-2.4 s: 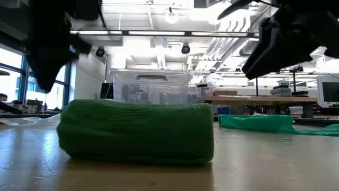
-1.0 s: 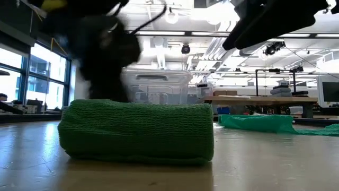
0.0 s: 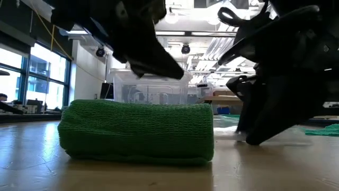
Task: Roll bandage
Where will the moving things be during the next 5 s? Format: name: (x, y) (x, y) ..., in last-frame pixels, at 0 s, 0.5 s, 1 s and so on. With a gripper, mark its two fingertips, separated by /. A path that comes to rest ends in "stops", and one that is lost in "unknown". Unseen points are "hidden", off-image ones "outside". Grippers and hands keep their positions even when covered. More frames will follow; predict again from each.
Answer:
clear zipper bag: (250, 133) (248, 87) (250, 19) (248, 20) (226, 36) (188, 77) (195, 66) (202, 55) (205, 53) (207, 52) (208, 51)
robot's left gripper: (181, 75)/(181, 74) (196, 38)/(192, 33) outside outside outside (190, 26)/(191, 25) outside outside outside outside outside
robot's right gripper: (249, 154)/(240, 149) (254, 25)/(254, 26) outside outside outside (235, 4)/(230, 13) (205, 12)/(203, 20) (200, 13)/(200, 13) (202, 8)/(202, 8) stops

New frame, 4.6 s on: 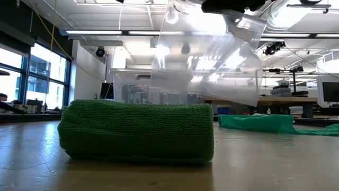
robot's left gripper: outside outside outside outside outside outside outside outside outside (179, 2)/outside outside

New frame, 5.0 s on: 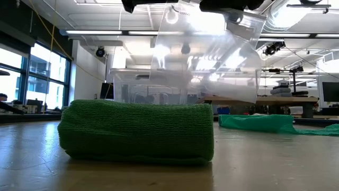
clear zipper bag: (207, 51) (201, 59) (194, 69) (191, 71) (183, 76) (185, 76) (186, 76) (164, 72) (159, 64) (165, 62) (174, 59)
robot's left gripper: outside (172, 16)/(172, 16) (171, 16)/(171, 16) (170, 18)/(170, 18) (166, 23)/(166, 23) (168, 20)/(168, 20) (168, 20)/(168, 20) (164, 14)/(164, 14) (159, 5)/(159, 5) stops
robot's right gripper: (201, 8)/(201, 8) (201, 14)/(199, 19) (173, 8)/(171, 14) (171, 16)/(171, 17) (175, 22)/(175, 22) (171, 12)/(172, 18) (173, 19)/(173, 19) (185, 36)/(185, 36) (204, 49)/(204, 49) (214, 48)/(213, 48) (213, 18)/(210, 22)

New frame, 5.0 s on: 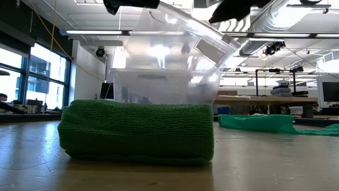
robot's right gripper: (213, 18)/(210, 22) (196, 15)/(195, 20) (191, 18)/(190, 22) (190, 13)/(188, 17) (191, 18)/(189, 23) (189, 28)/(189, 31) (200, 21)/(197, 24) (197, 12)/(194, 16) (194, 27)/(193, 30) (194, 16)/(192, 21) (193, 11)/(191, 16)

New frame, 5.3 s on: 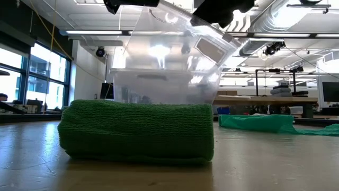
clear zipper bag: (174, 59) (160, 52) (165, 48) (174, 60) (175, 79) (176, 90) (177, 90) (177, 94) (179, 96) (182, 98) (185, 99)
robot's left gripper: (159, 2)/(159, 2) outside (149, 28)/(151, 25) (150, 13)/(155, 9) (184, 38)/(188, 34) (177, 60)/(181, 57) (182, 49)/(186, 49) (183, 59)/(187, 60) (174, 67)/(176, 68) (175, 85)/(176, 86) (182, 73)/(184, 73)
robot's right gripper: (194, 18)/(192, 22) (194, 31)/(191, 34) (203, 44)/(203, 44) (205, 67)/(205, 67) (197, 66)/(197, 66) (196, 67)/(196, 67) (195, 71)/(195, 71) (195, 68)/(195, 68) (194, 71)/(194, 71) (198, 76)/(198, 76) (203, 79)/(203, 79)

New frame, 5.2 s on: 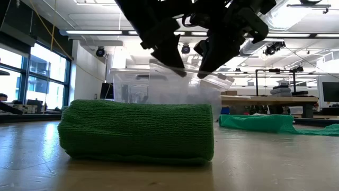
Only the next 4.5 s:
clear zipper bag: (186, 100) (179, 105) (169, 109) (181, 110) (186, 107) (184, 101) (164, 94) (149, 101) (133, 108) (111, 113)
robot's left gripper: (182, 73)/(185, 75) (180, 82)/(180, 82) (167, 101)/(167, 101) (181, 105)/(181, 105) (190, 101)/(190, 101) (182, 74)/(182, 74) (165, 60)/(165, 60) (121, 91)/(121, 91) (119, 99)/(119, 100) (105, 112)/(105, 112)
robot's right gripper: (200, 77)/(200, 77) (190, 71)/(190, 71) (213, 81)/(208, 79) (248, 81)/(234, 82) (213, 95)/(203, 85) (218, 104)/(205, 96) (183, 71)/(178, 63) (208, 54)/(196, 63) (242, 62)/(201, 89) (183, 156)/(188, 139)

